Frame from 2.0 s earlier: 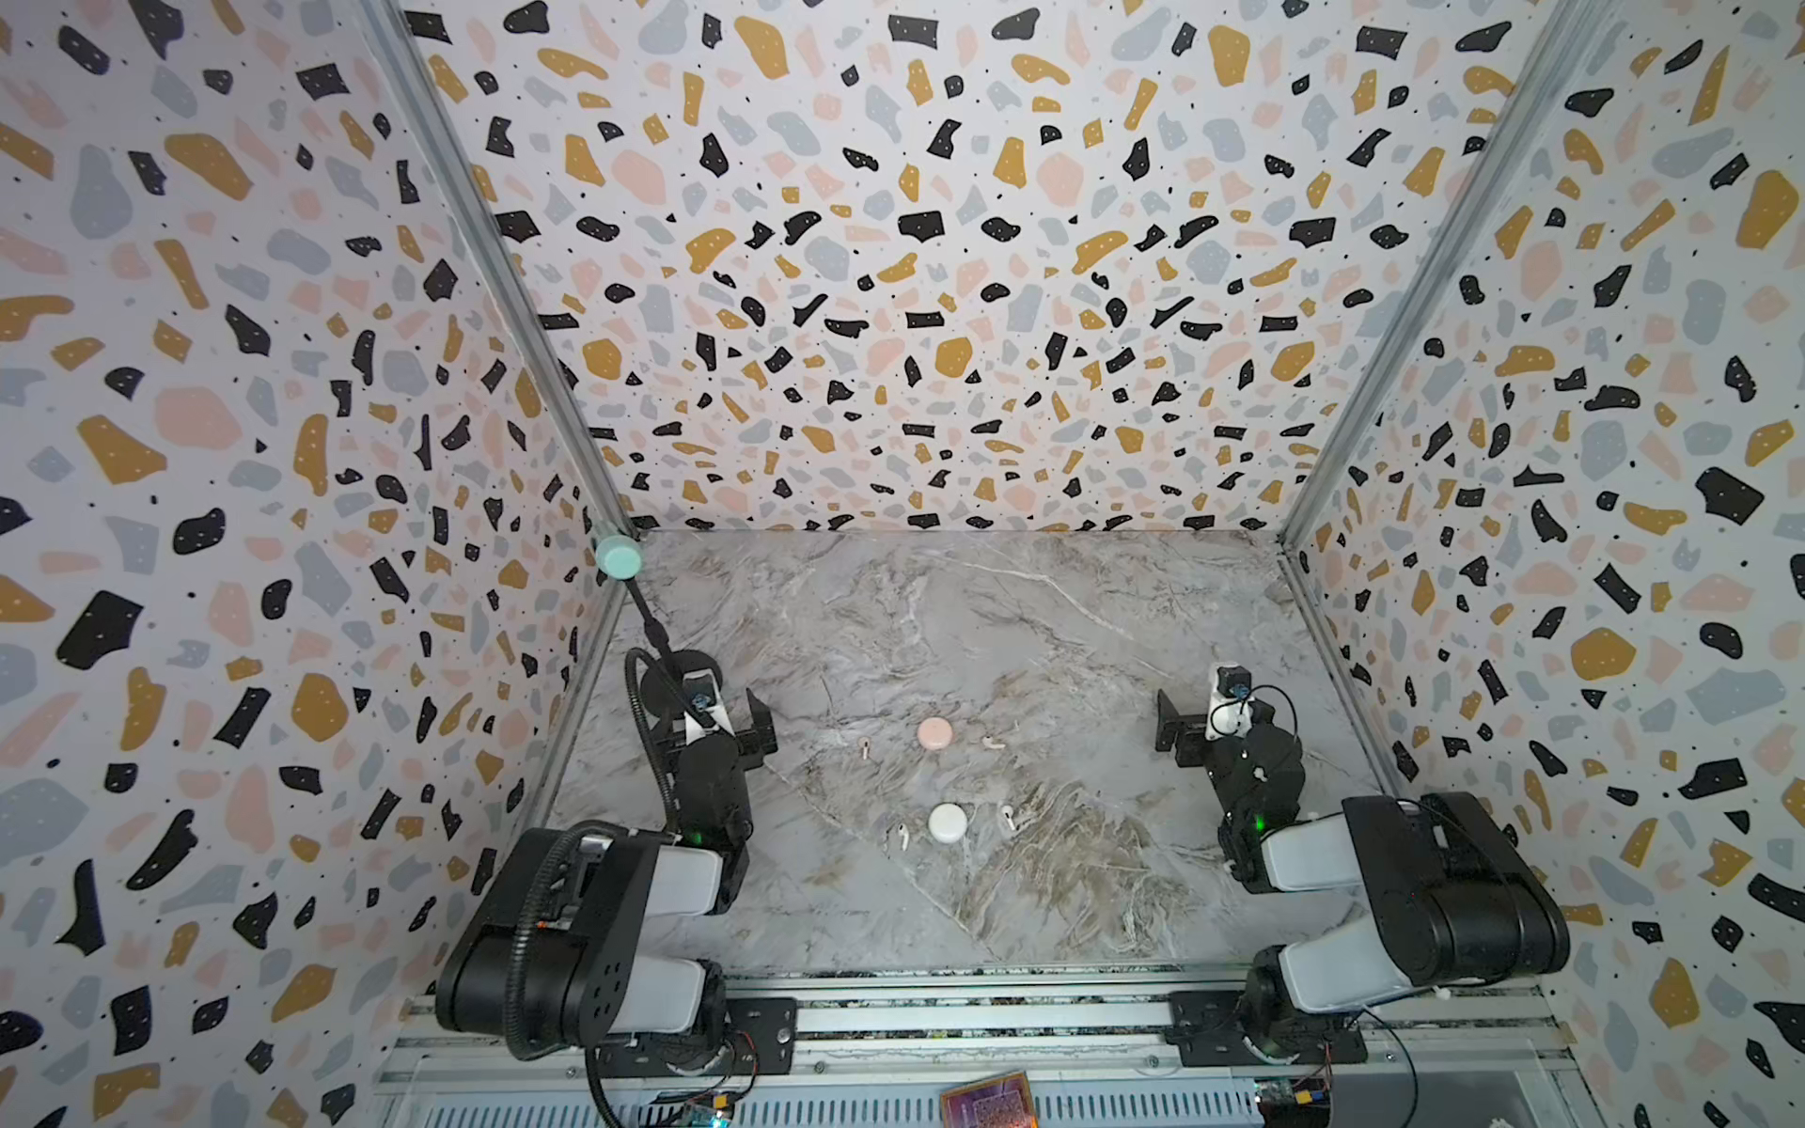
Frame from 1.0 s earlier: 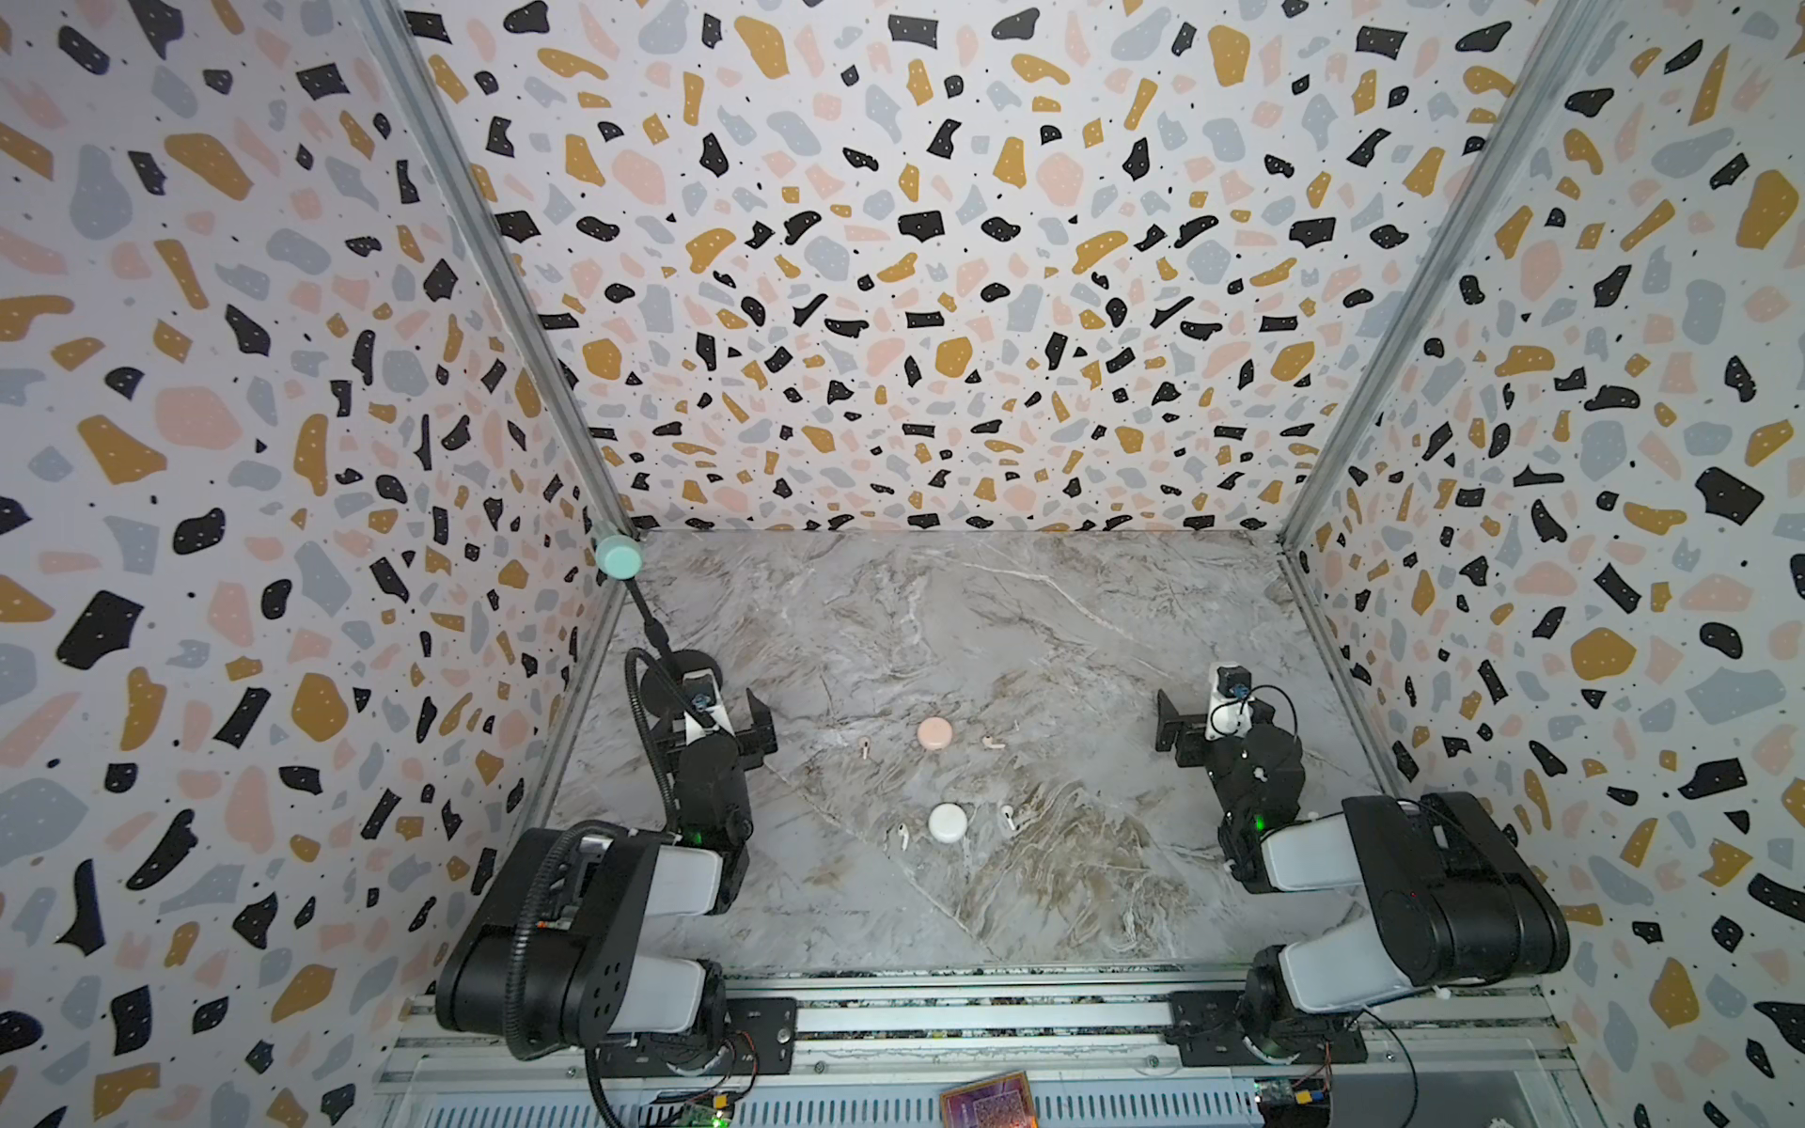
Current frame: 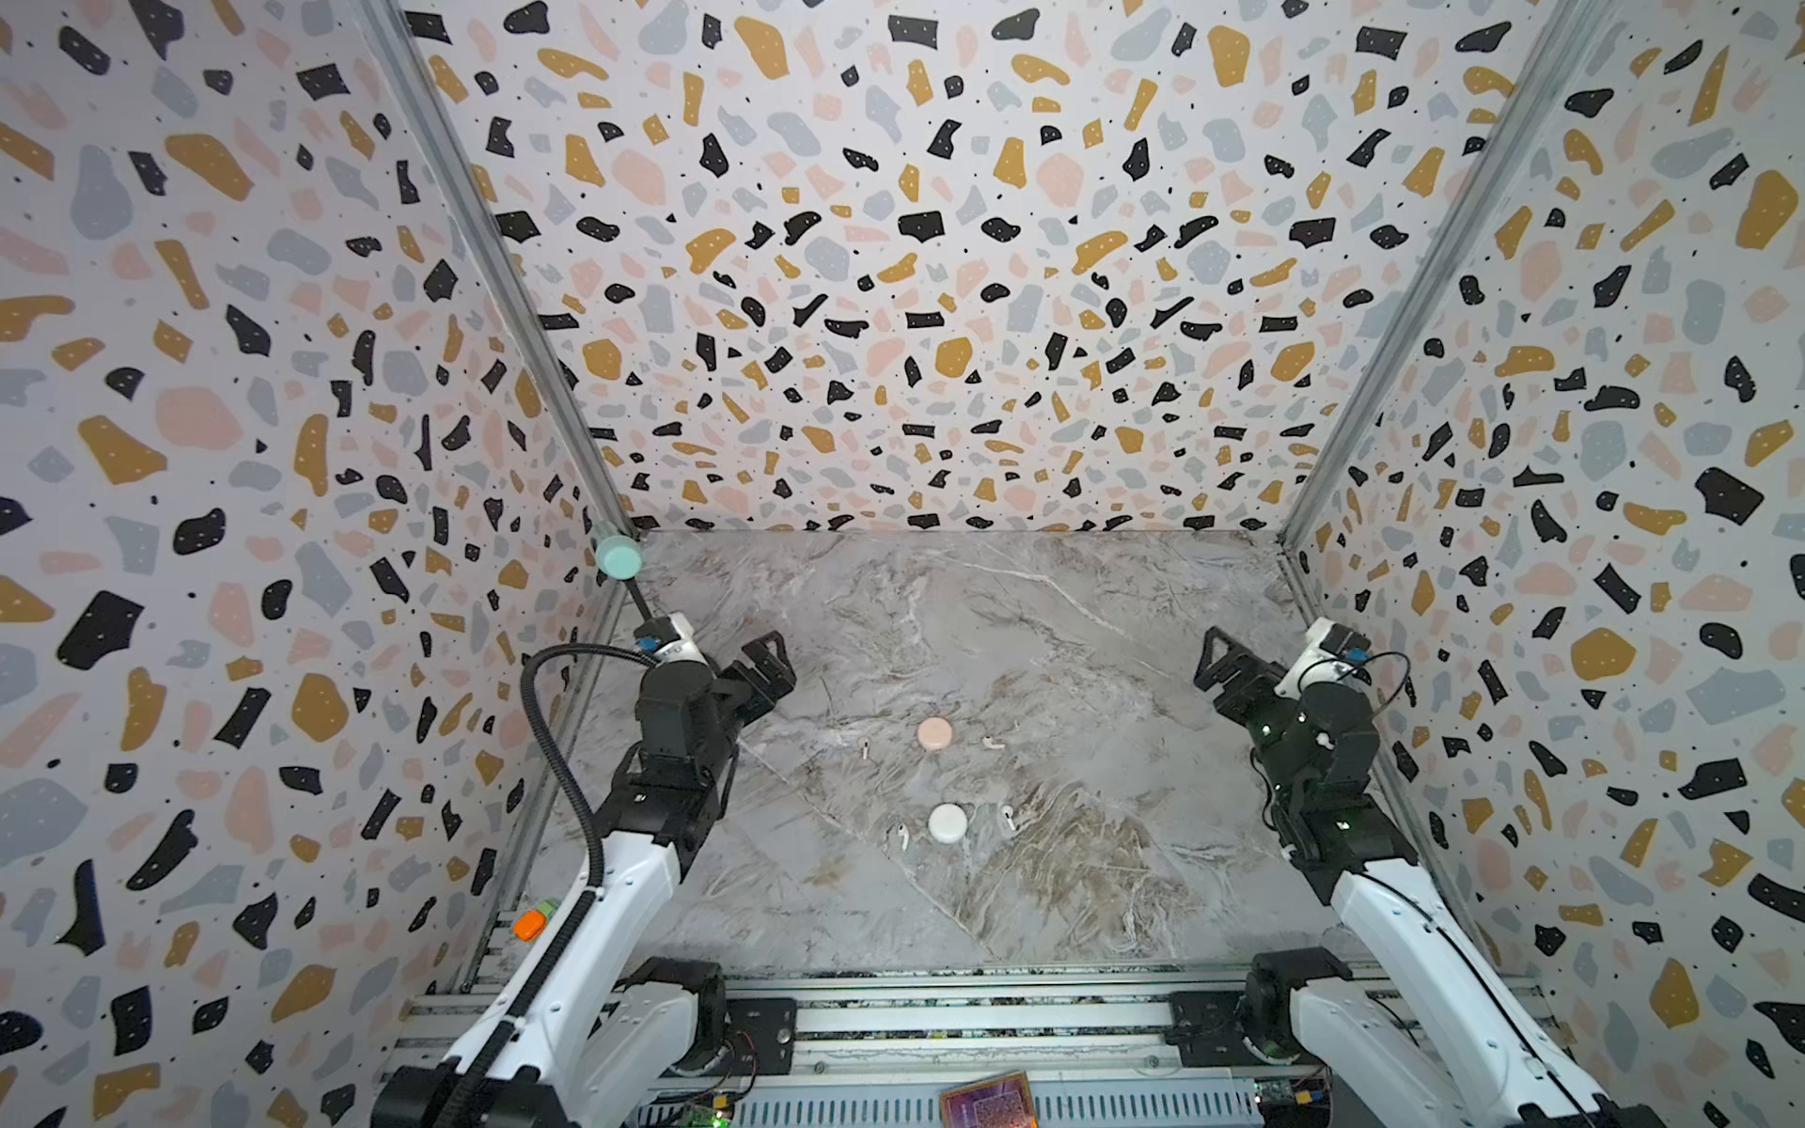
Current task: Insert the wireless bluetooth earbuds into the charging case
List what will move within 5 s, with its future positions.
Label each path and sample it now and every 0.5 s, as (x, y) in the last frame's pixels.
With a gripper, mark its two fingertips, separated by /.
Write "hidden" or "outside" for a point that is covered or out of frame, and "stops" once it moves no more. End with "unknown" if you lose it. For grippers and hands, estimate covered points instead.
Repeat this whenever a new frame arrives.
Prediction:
robot's left gripper: (721, 673)/(777, 637) (820, 768)/(891, 763) (872, 799)/(945, 806) (903, 819)/(973, 834) (915, 818)/(980, 834) (927, 819)/(982, 836) (931, 819)/(979, 833) (931, 818)/(973, 830) (938, 817)/(972, 827) (936, 817)/(970, 827) (942, 802)/(977, 816)
robot's right gripper: (1216, 634)/(1269, 667) (1164, 700)/(1224, 731) (1161, 716)/(1221, 747) (1165, 728)/(1225, 760) (1167, 726)/(1227, 759) (1167, 726)/(1227, 759) (1166, 727)/(1226, 760) (1166, 727)/(1225, 760) (1163, 728)/(1222, 761) (1144, 727)/(1200, 755) (1083, 740)/(1126, 752)

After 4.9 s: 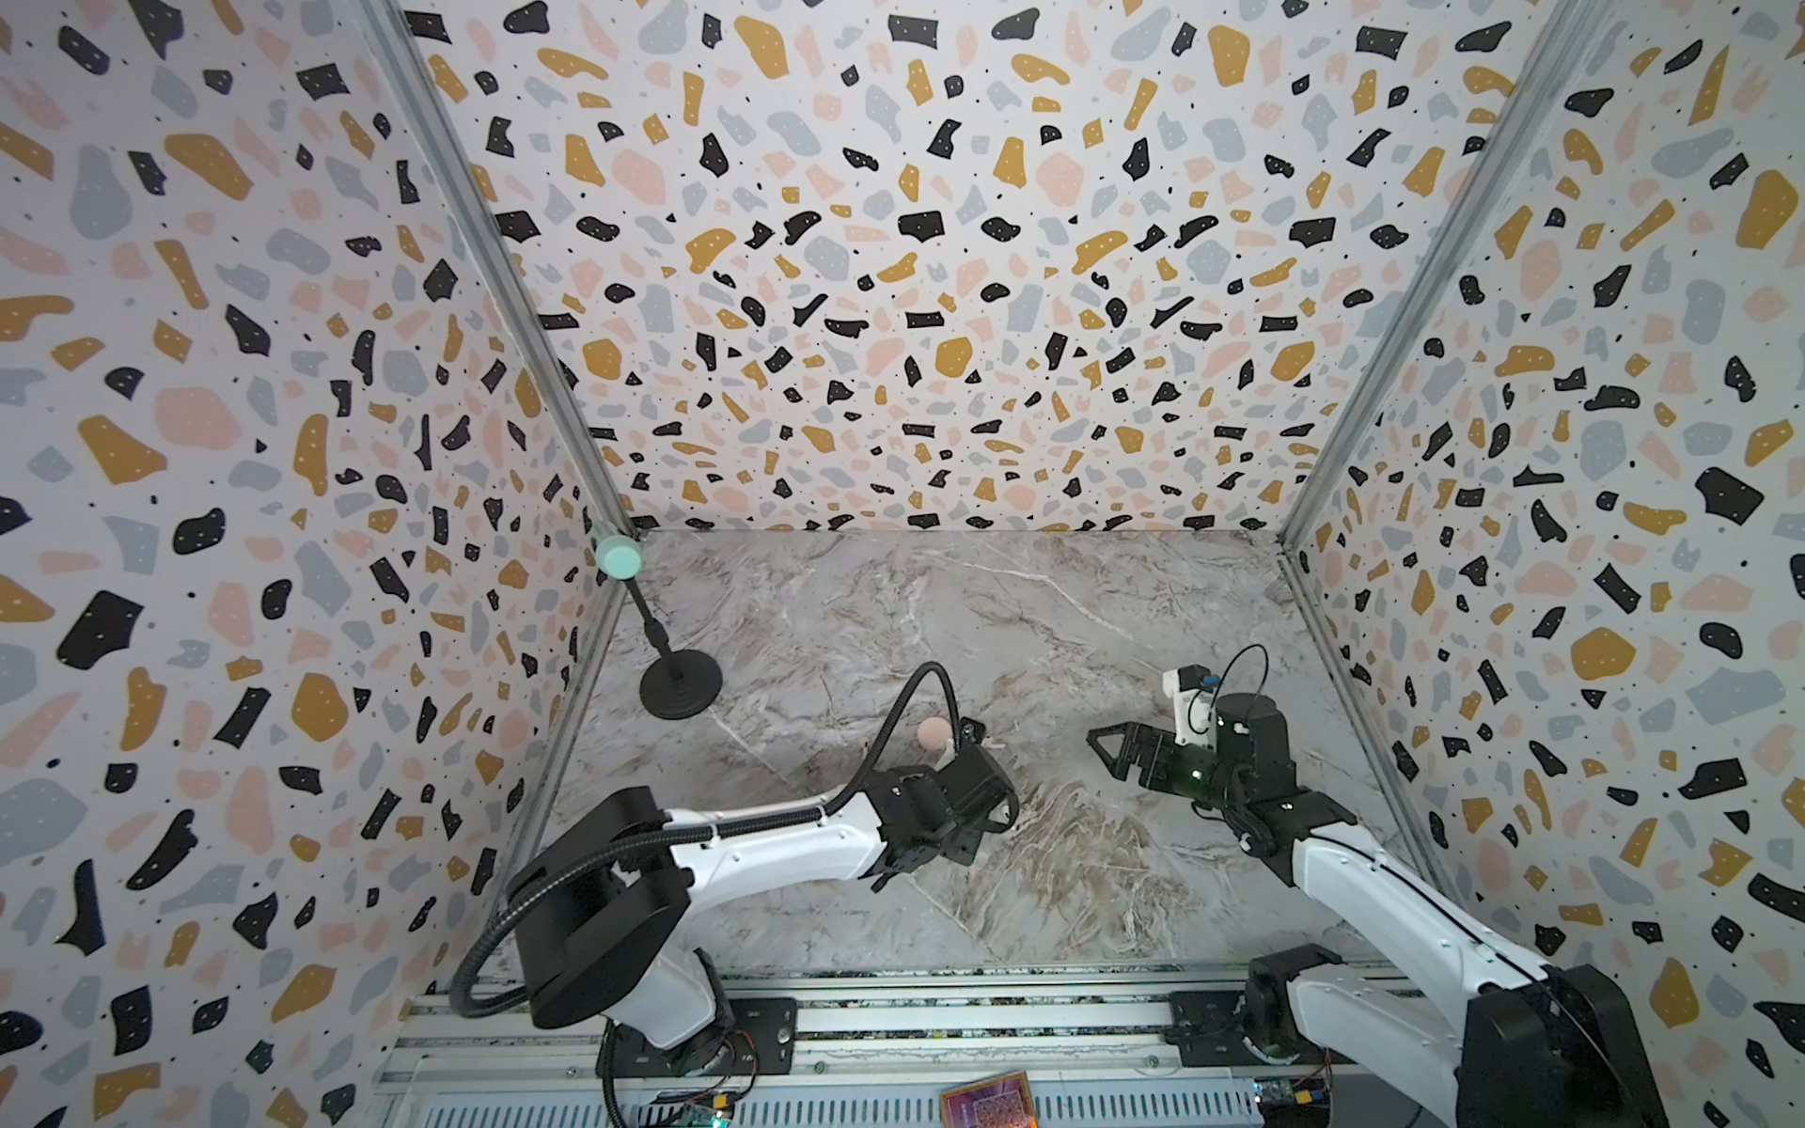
robot's left gripper: (941, 805)/(975, 818) (937, 788)/(971, 806) (942, 779)/(973, 804) (960, 804)/(983, 839) (963, 807)/(985, 842) (962, 806)/(985, 841) (960, 803)/(983, 837) (952, 784)/(996, 853) (929, 738)/(988, 810) (961, 781)/(997, 846) (986, 821)/(1002, 877)
robot's right gripper: (1090, 736)/(1135, 749) (1040, 778)/(1071, 779) (1027, 781)/(1053, 777) (992, 805)/(1008, 795) (964, 827)/(978, 819) (960, 826)/(970, 820) (959, 826)/(965, 822) (958, 825)/(963, 823) (990, 777)/(995, 773) (1009, 790)/(1011, 782) (1003, 825)/(1004, 814)

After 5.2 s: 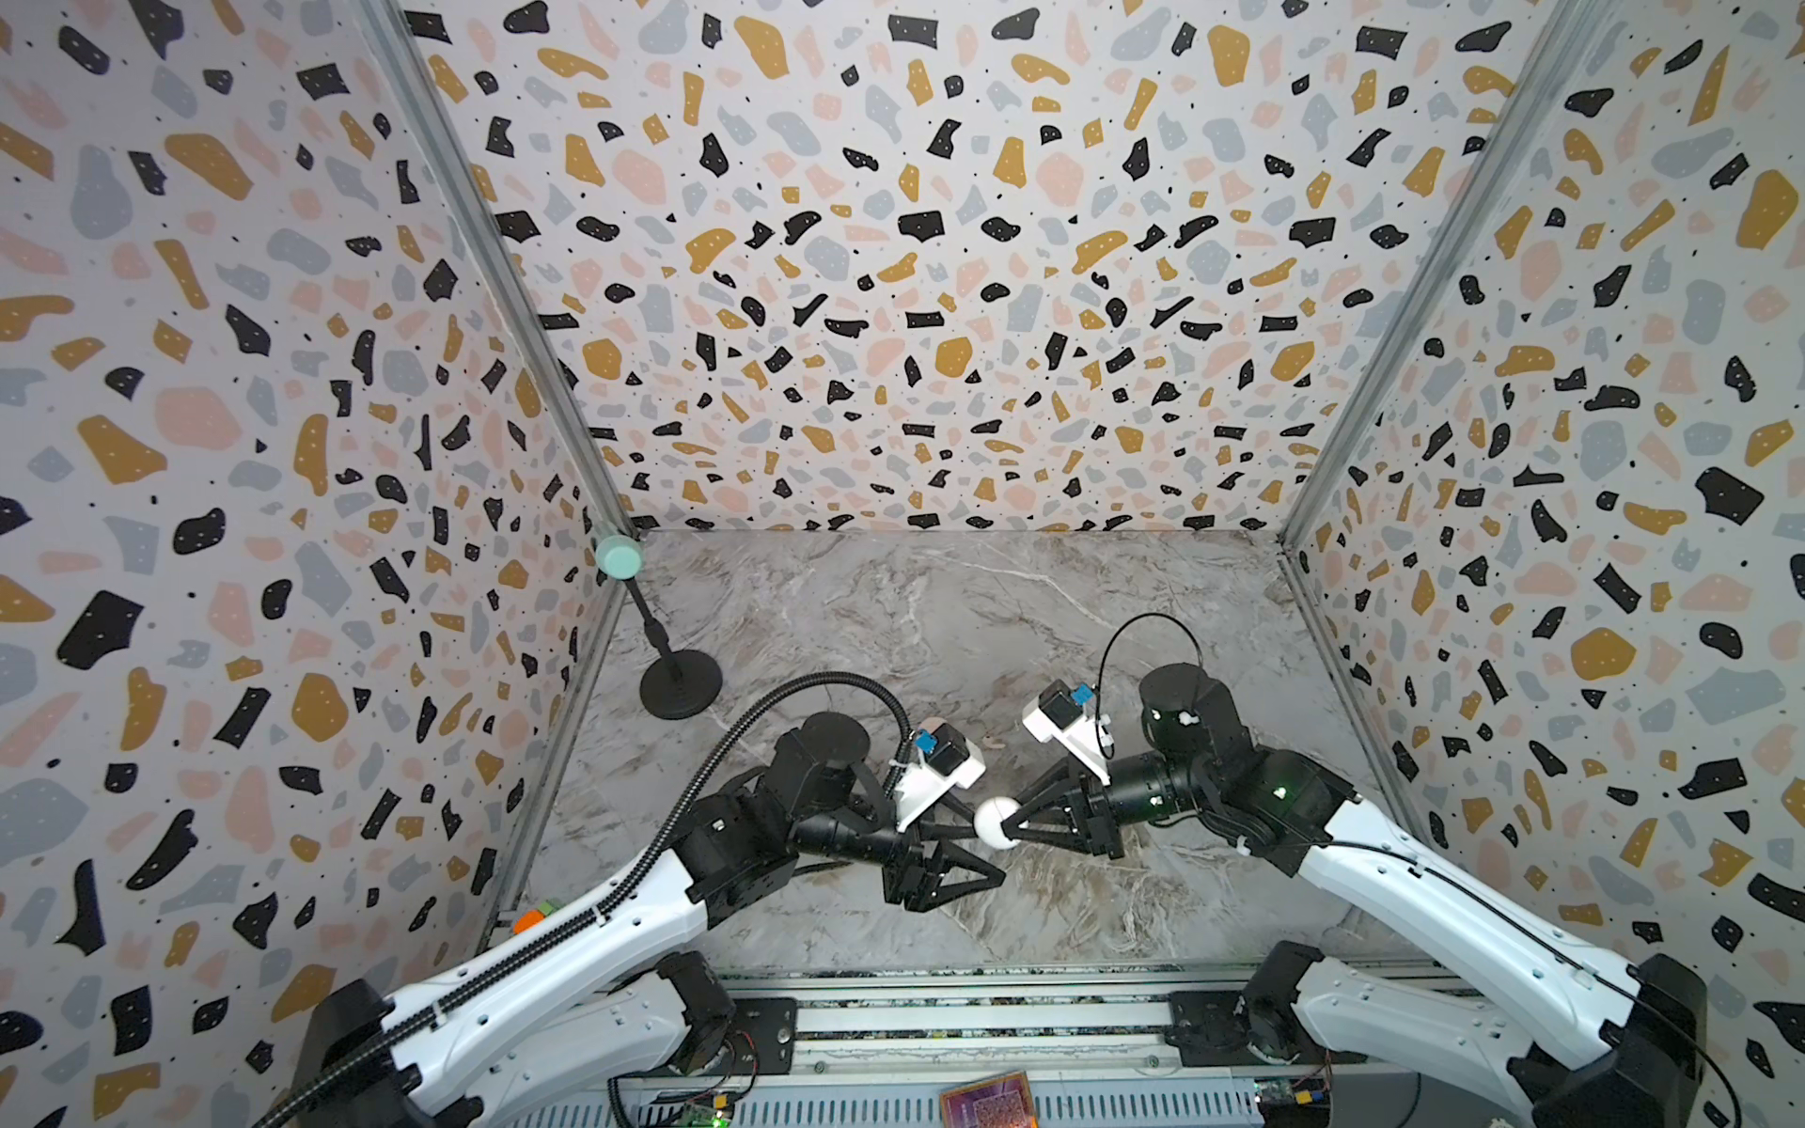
white charging case: (998, 821) (996, 832) (992, 837) (990, 844) (987, 826) (964, 802) (938, 794) (947, 815) (956, 837) stops
robot's left gripper: (989, 829)/(1002, 874) (994, 840)/(1002, 871) (995, 848)/(1001, 871) (996, 858)/(999, 872) (990, 843)/(995, 857) (947, 792)/(956, 807) (947, 794)/(955, 809) (956, 816)/(963, 833) (958, 831)/(965, 849) stops
robot's right gripper: (1002, 828)/(1003, 817) (1000, 839)/(1001, 828) (997, 847)/(998, 834) (995, 852)/(995, 839) (998, 854)/(1009, 801) (1058, 835)/(1078, 758) (1030, 809)/(1061, 737) (968, 832)/(1007, 749) (973, 832)/(1019, 745) (975, 839)/(1019, 750) (972, 847)/(1017, 759)

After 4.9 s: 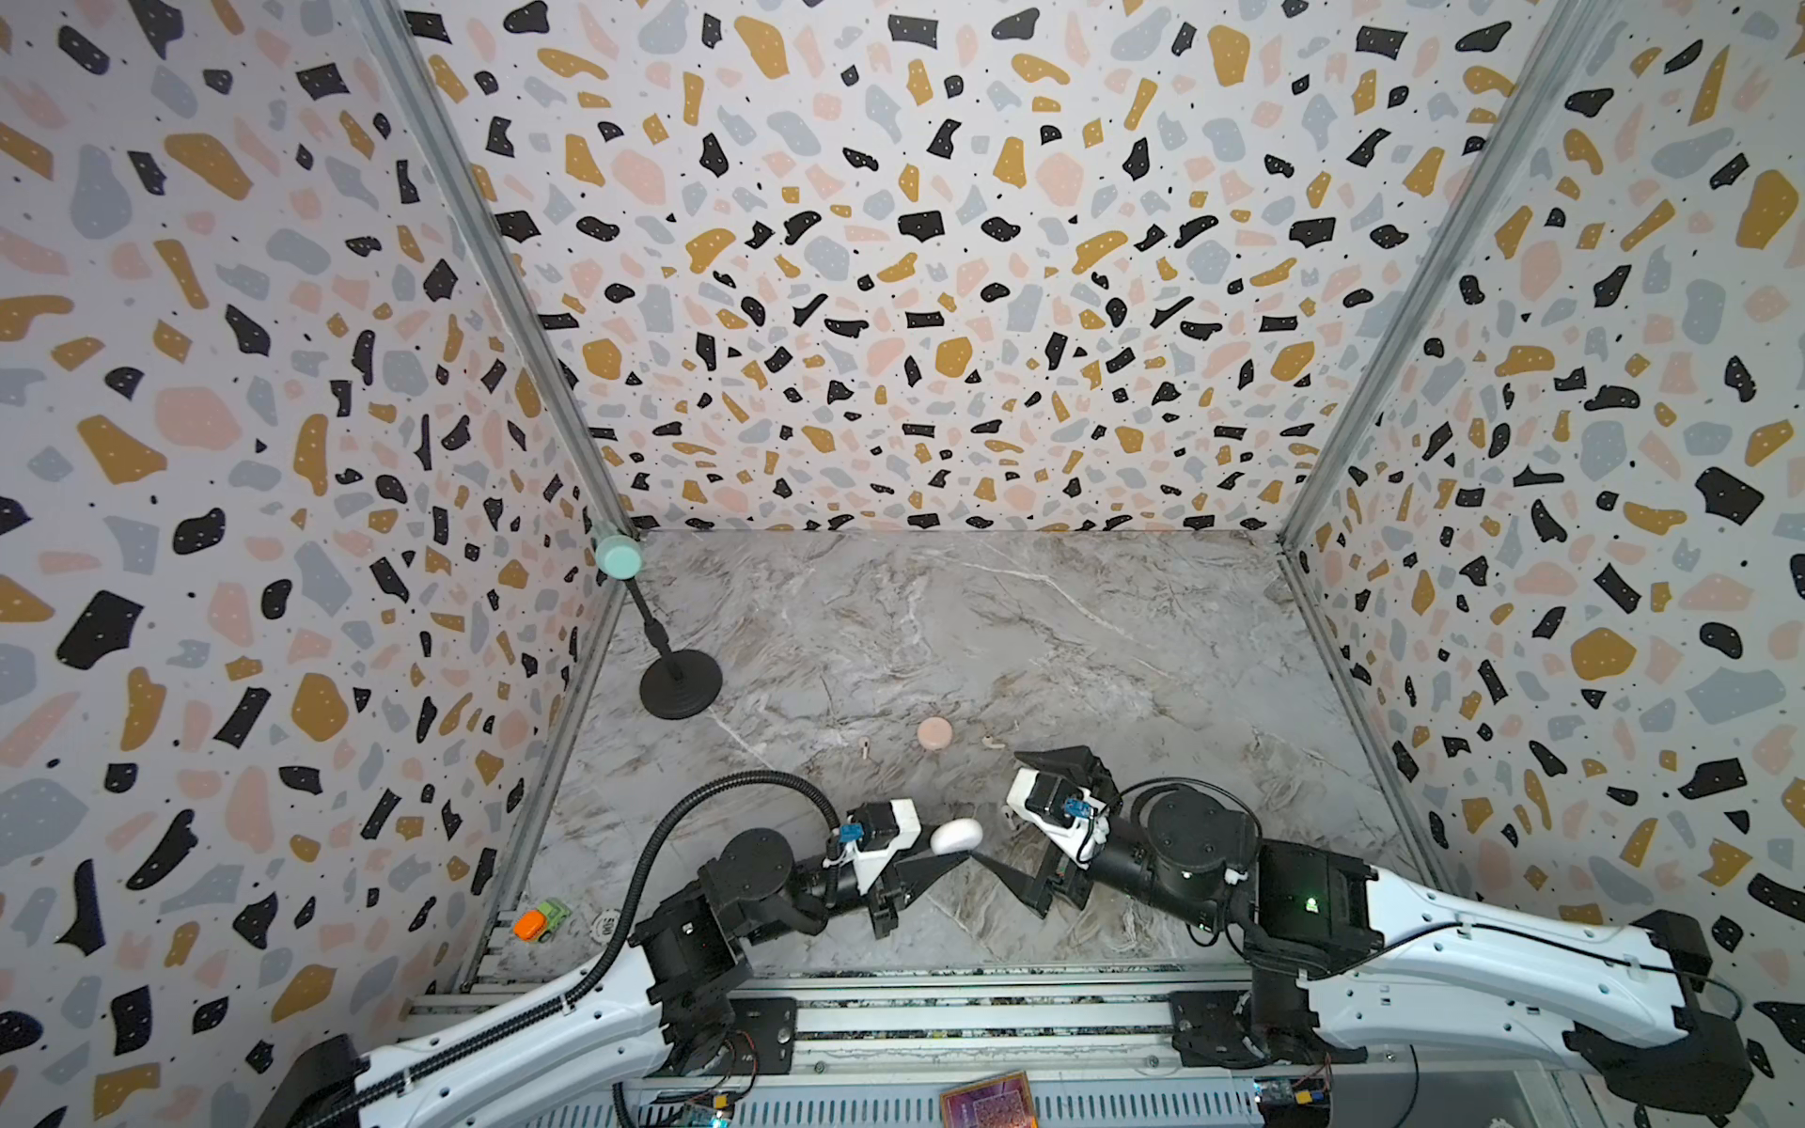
white charging case: (956, 835) (956, 838) (958, 840) (961, 839) (950, 823) (926, 801) (893, 783) (883, 781) (889, 787) stops
robot's left gripper: (960, 831)/(966, 849) (961, 833)/(967, 850) (962, 836)/(968, 854) (962, 836)/(968, 854) (964, 842)/(970, 861) (924, 793)/(934, 811) (884, 774)/(896, 788) (884, 780)/(896, 795) (892, 788)/(904, 803) stops
robot's right gripper: (973, 846)/(1017, 758) (968, 852)/(1011, 763) (967, 843)/(1014, 758) (972, 835)/(1022, 752) (988, 812)/(1046, 734) (1065, 703)/(1137, 679) (1023, 752)/(1092, 742) (991, 789)/(1061, 784) (988, 807)/(1051, 802) (993, 815)/(1028, 810) (988, 813)/(1016, 810)

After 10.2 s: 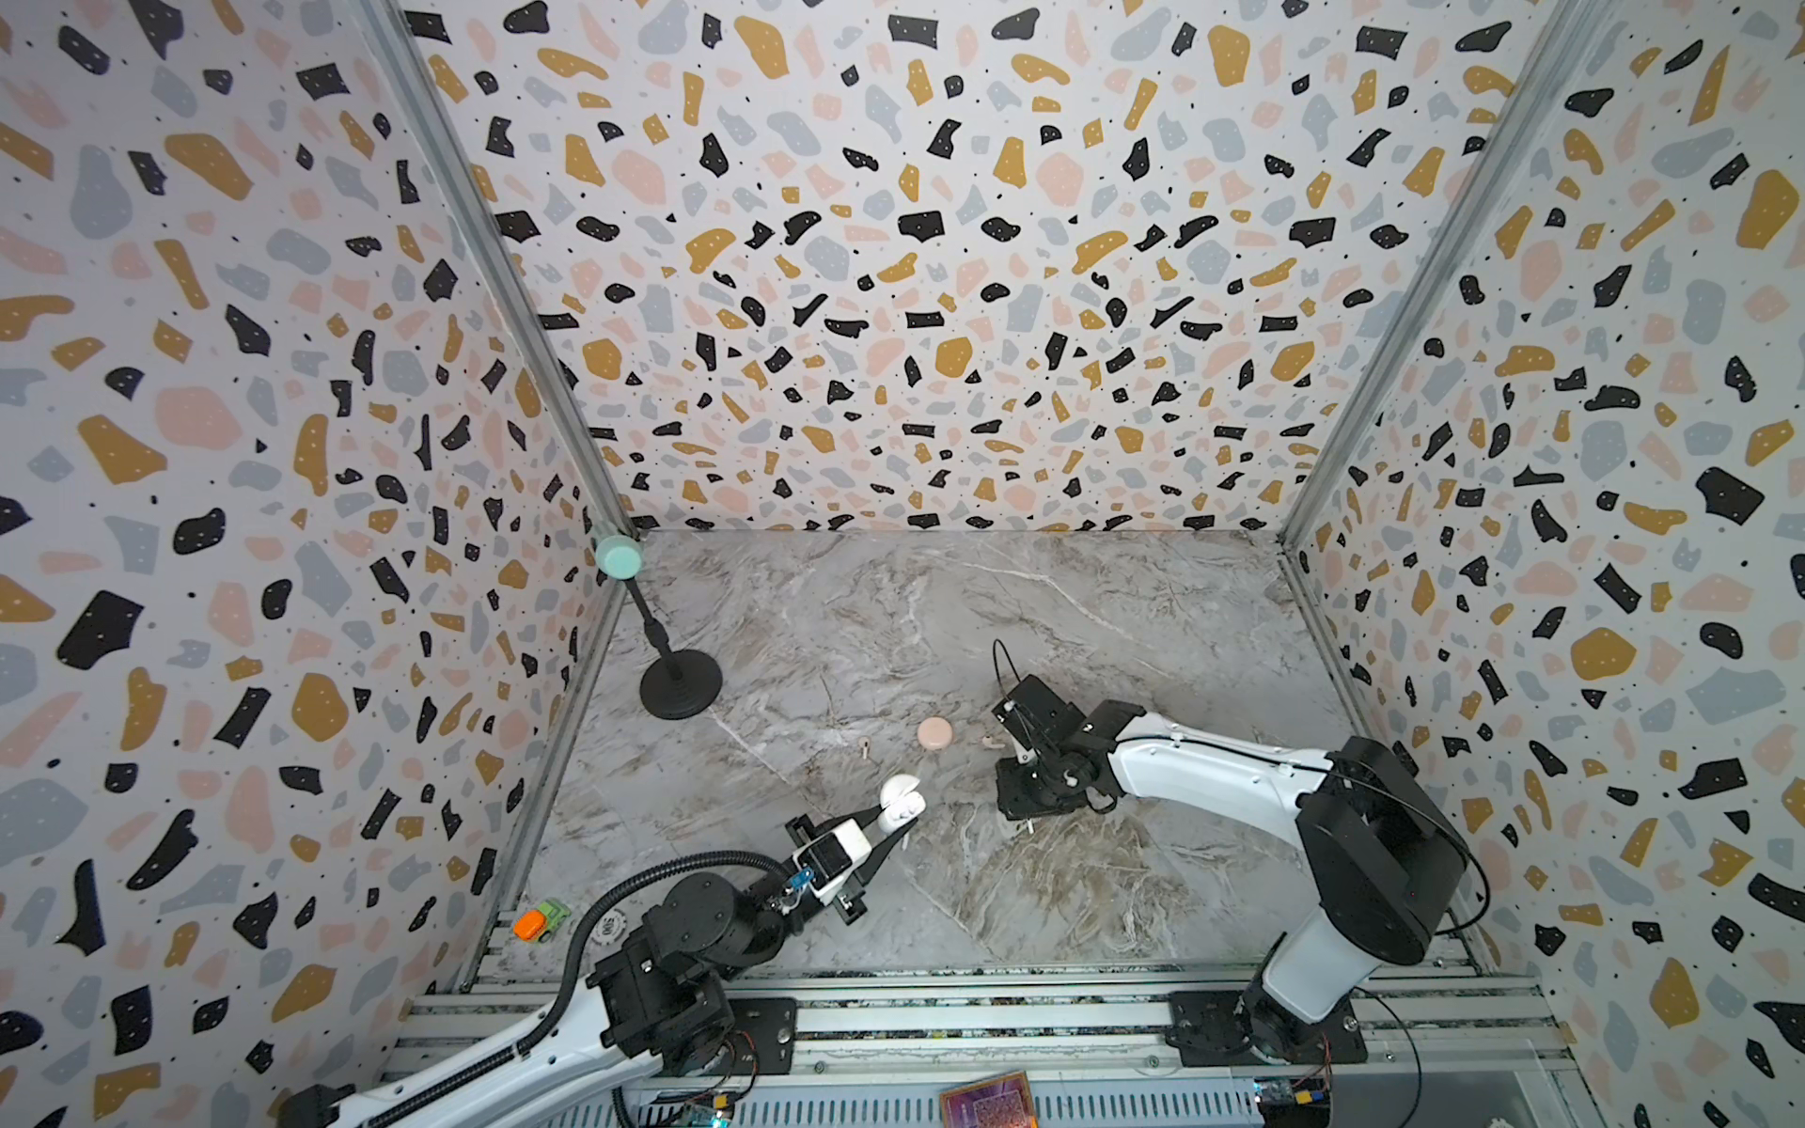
white earbud: (1024, 821) (1027, 821) (1027, 821) (1027, 821) (1027, 821) (1027, 821) (1027, 821) hidden hidden (951, 792) (942, 792)
robot's right gripper: (996, 801)/(1023, 800) (1004, 806)/(1041, 805) (1009, 820)/(1039, 818) (1015, 816)/(1037, 814) (1019, 815)/(1035, 814) (1018, 813)/(1028, 812) (1018, 812)/(1028, 811) (1010, 786)/(1020, 785) (973, 761)/(982, 758) (948, 766)/(955, 761) (944, 771)/(952, 766)

